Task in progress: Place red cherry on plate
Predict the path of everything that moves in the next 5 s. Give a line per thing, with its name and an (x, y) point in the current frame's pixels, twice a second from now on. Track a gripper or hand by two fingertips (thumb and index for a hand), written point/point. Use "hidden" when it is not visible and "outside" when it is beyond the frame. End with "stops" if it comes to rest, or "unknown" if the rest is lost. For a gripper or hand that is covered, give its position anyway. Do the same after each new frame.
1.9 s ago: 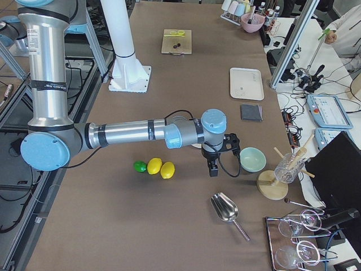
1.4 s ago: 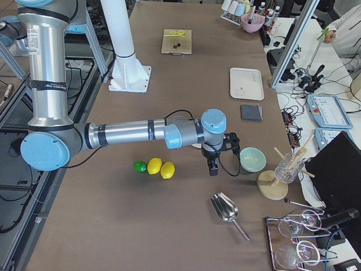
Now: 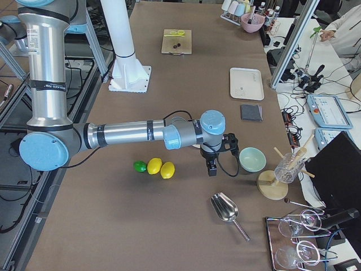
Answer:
hand on the left: (321, 31)/(320, 36) (324, 33)/(323, 38) (327, 35)/(327, 41) stops
robot's right gripper: (207, 155)/(210, 173) (206, 154)/(210, 172) (206, 153)/(209, 171) (205, 152)/(209, 169) (204, 146)/(209, 163) (204, 136)/(210, 151) (204, 136)/(208, 150) (203, 137)/(207, 151) (204, 139)/(209, 152) (205, 141)/(207, 149) (205, 145)/(206, 147)

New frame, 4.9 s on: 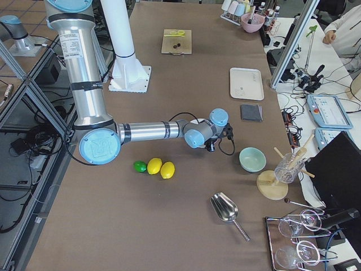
round white plate: (202, 133) (201, 117) (199, 100) (196, 91) (192, 87) (188, 83) stops
hand on the left: (329, 36)/(329, 42) (329, 36)/(329, 42) (329, 36)/(329, 42) (335, 30)/(335, 35) (344, 21)/(345, 23) (354, 11)/(356, 11) (353, 15)/(355, 15) (343, 29)/(344, 33) (339, 34)/(339, 40) stops
robot's left gripper: outside outside outside/(203, 2) (201, 7)/(202, 11) (195, 15)/(198, 18) (187, 25)/(191, 29) (181, 33)/(184, 37) (177, 36)/(180, 41) (176, 39)/(179, 43) (177, 40)/(178, 43) (177, 42)/(178, 43)
robot's right gripper: (205, 143)/(207, 148) (208, 137)/(208, 138) (202, 112)/(202, 112) (193, 95)/(193, 96) (186, 89)/(186, 90) (185, 88)/(184, 89) (189, 82)/(188, 92) (196, 84)/(194, 96) (197, 90)/(196, 103) (196, 94)/(194, 107) (195, 94)/(193, 107)

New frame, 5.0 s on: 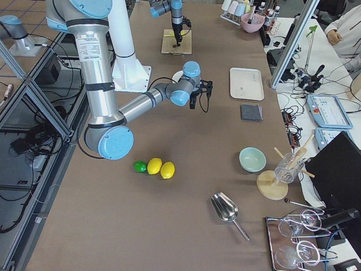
pair of dark red cherries: (177, 46) (177, 46) (179, 52) (181, 62) (183, 71) (183, 76) (183, 81) stops
hand on the left: (338, 34)/(338, 40) (337, 34)/(338, 40) (338, 33)/(339, 39) (340, 32)/(341, 37) (343, 29)/(344, 34) (350, 23)/(351, 27) (358, 17)/(358, 20) (359, 12)/(360, 14) (360, 13)/(360, 15) (358, 13)/(358, 14) (352, 13)/(350, 11)
robot's left gripper: (177, 42)/(178, 43) (178, 41)/(178, 42) (182, 47)/(183, 48) (187, 60)/(187, 60) (184, 70)/(185, 71) (184, 76)/(185, 77) (184, 75)/(186, 78) (189, 61)/(190, 66) (201, 39)/(199, 45) (206, 13)/(201, 19) (202, 3)/(197, 8)
robot's right gripper: (195, 94)/(193, 107) (196, 95)/(194, 108) (196, 106)/(195, 121) (192, 125)/(192, 141) (187, 134)/(187, 150) (185, 137)/(185, 154) (185, 138)/(185, 155) (185, 138)/(185, 154) (185, 139)/(186, 156) (185, 140)/(186, 157) (185, 142)/(185, 159)

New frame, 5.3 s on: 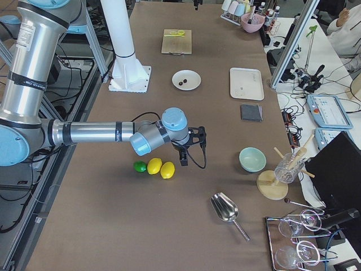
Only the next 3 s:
hand on the left: (348, 12)/(345, 8) (343, 18)/(340, 14) (343, 18)/(342, 16) (355, 8)/(356, 6) (348, 8)/(348, 8) (333, 12)/(331, 13) (319, 16)/(315, 19)

